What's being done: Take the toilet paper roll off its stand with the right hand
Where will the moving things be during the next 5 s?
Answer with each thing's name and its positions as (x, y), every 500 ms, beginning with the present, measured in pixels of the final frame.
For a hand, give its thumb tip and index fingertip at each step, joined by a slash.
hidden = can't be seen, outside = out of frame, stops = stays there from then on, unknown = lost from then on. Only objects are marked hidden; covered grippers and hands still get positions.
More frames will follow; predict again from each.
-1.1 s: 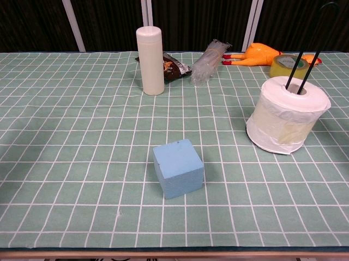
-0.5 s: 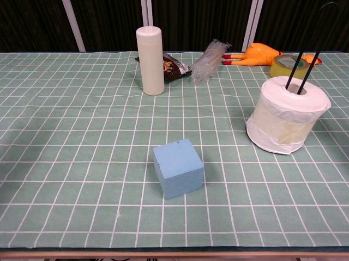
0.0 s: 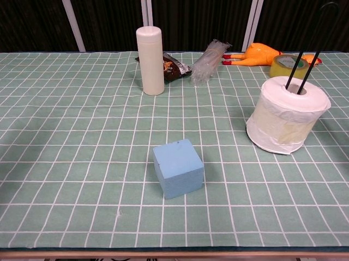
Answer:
white toilet paper roll: (287, 115) (287, 115) (287, 115) (286, 115) (285, 114) (284, 113) (289, 97) (314, 42) (339, 0) hidden (348, 65)
black wire roll stand: (289, 96) (289, 96) (289, 96) (289, 96) (289, 96) (289, 96) (287, 96) (286, 94) (285, 91) (281, 91) (282, 92)
black right robot hand: outside outside (314, 145)/(324, 102) (304, 141)/(314, 100) (286, 134)/(297, 97) (281, 129)/(291, 95) (284, 113)/(294, 79) (294, 88)/(304, 53) outside outside outside

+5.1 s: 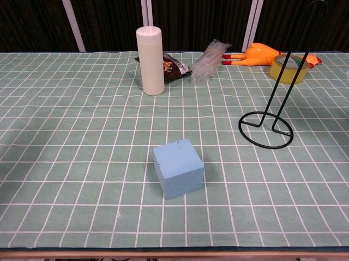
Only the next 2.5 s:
white toilet paper roll: (348, 65) (348, 109) (348, 131) (348, 136) (348, 139) (348, 139)

